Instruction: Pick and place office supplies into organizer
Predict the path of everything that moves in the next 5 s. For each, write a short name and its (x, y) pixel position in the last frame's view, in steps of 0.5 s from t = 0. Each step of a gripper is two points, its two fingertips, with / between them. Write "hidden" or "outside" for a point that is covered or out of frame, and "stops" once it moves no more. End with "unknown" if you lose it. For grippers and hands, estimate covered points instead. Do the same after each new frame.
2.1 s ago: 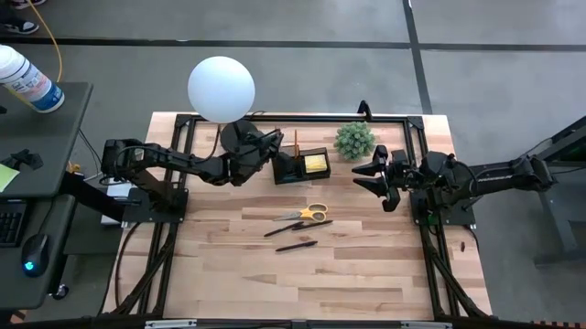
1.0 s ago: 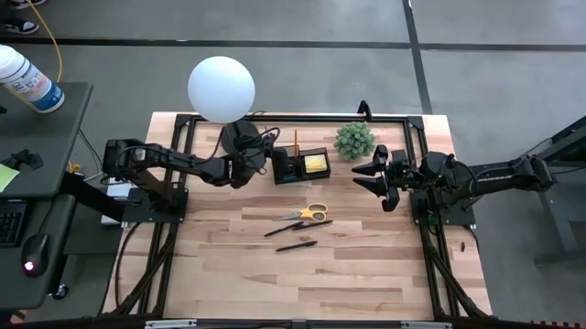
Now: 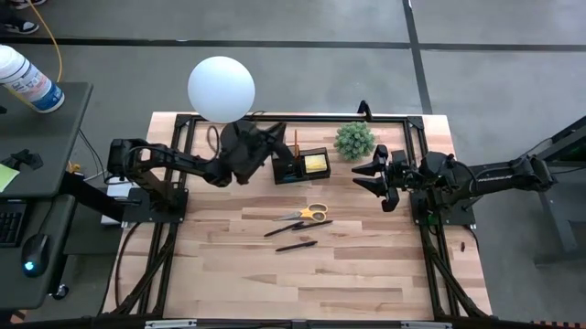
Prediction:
yellow-handled scissors: (305, 214) (305, 214) (305, 214) (305, 214) (305, 214) (305, 214) (306, 211) (308, 208) (304, 176) (301, 143) (300, 147)
robot's left gripper: (284, 123)/(286, 124) (298, 150)/(299, 151) (298, 215)/(299, 218) (281, 239)/(282, 242) (275, 229)/(276, 231) (273, 228)/(274, 231) stops
robot's right gripper: (353, 179)/(351, 170) (352, 181)/(351, 172) (351, 202)/(348, 193) (335, 217)/(334, 208) (317, 214)/(318, 205) (317, 219)/(317, 210) (319, 212)/(319, 208) (319, 208)/(320, 207) (319, 174)/(319, 173) (317, 128)/(316, 127) (314, 132)/(314, 131)

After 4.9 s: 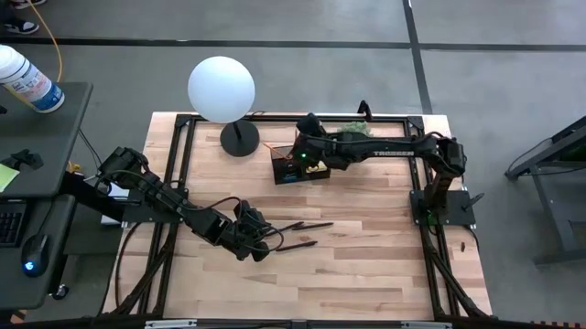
robot's left gripper: (271, 226)/(272, 228) (271, 225)/(272, 228) (270, 224)/(271, 226) (270, 223)/(271, 226) (270, 224)/(271, 226) (277, 226)/(278, 229) (287, 232)/(288, 234) (287, 235)/(288, 237) (270, 255)/(270, 257) stops
robot's right gripper: (316, 131)/(315, 130) (305, 140)/(304, 139) (305, 142)/(302, 138) (304, 136)/(303, 131) (321, 185)/(319, 179) (329, 218)/(329, 213) (336, 236)/(334, 230) (322, 244)/(319, 239) (312, 244)/(310, 239) (310, 247)/(308, 242) (315, 246)/(313, 240)

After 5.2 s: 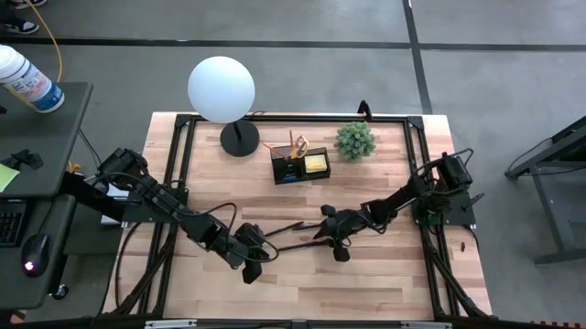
black pen: (297, 246) (297, 246) (294, 245) (292, 246) (292, 246) (292, 246) (293, 247) (294, 248) (297, 248) (298, 230) (305, 196)
robot's right gripper: (314, 245)/(313, 240) (315, 249)/(313, 244) (311, 248)/(309, 242) (311, 250)/(310, 244) (311, 248)/(310, 243) (312, 249)/(312, 244) (306, 253)/(306, 247) (310, 250)/(310, 248) (311, 250)/(311, 248) (312, 232)/(312, 230) (318, 204)/(318, 203)

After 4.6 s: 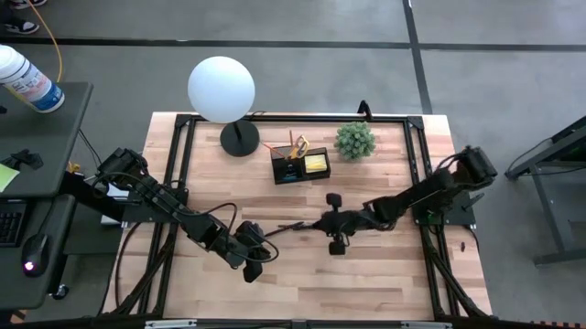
black pen: (299, 227) (307, 188) (299, 136) (294, 144) (292, 155) (291, 158) hidden hidden hidden hidden hidden
robot's right gripper: (313, 228)/(313, 226) (315, 191)/(315, 190) (316, 138)/(316, 137) (306, 142)/(306, 141) (304, 149)/(304, 148) (300, 150)/(298, 146) (300, 156)/(298, 148) (311, 198)/(309, 193) (314, 220)/(312, 215) (308, 232)/(306, 224) (304, 235)/(302, 227)

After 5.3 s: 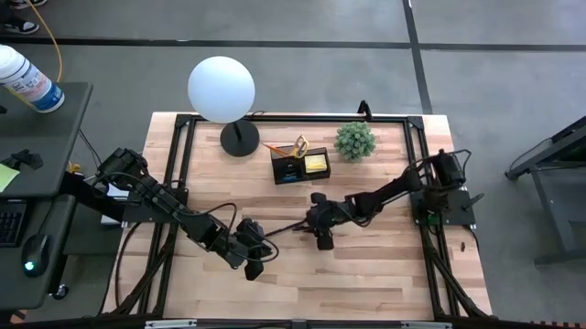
black pen: (312, 226) (312, 226) (312, 226) (312, 227) (311, 229) (312, 230) (313, 230) (314, 230) (313, 233) (311, 230) (304, 197)
robot's right gripper: (303, 232)/(302, 223) (302, 231)/(301, 223) (304, 234)/(303, 225) (303, 233)/(302, 228) (303, 232)/(303, 232) (303, 234)/(303, 234) (305, 237)/(304, 231) (306, 237)/(306, 230) (306, 237)/(305, 235) (301, 236)/(301, 234) (291, 203)/(291, 201)

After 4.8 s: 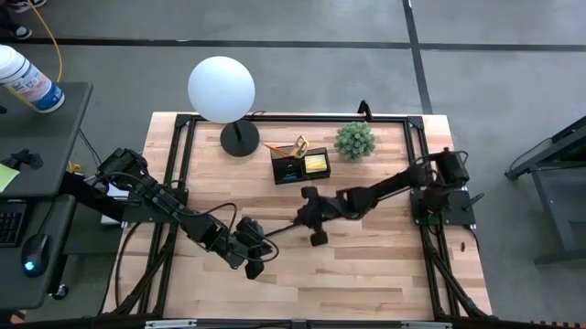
black pen: (309, 219) (297, 163) (295, 161) (294, 160) (292, 158) hidden hidden hidden hidden hidden hidden
robot's right gripper: (296, 222)/(295, 220) (288, 166)/(288, 164) (287, 151)/(287, 150) (290, 159)/(290, 157) (285, 161)/(283, 153) (283, 155)/(282, 149) (291, 189)/(290, 188) (298, 219)/(298, 219) (303, 224)/(302, 224) (304, 229)/(303, 227) (301, 229)/(298, 222)

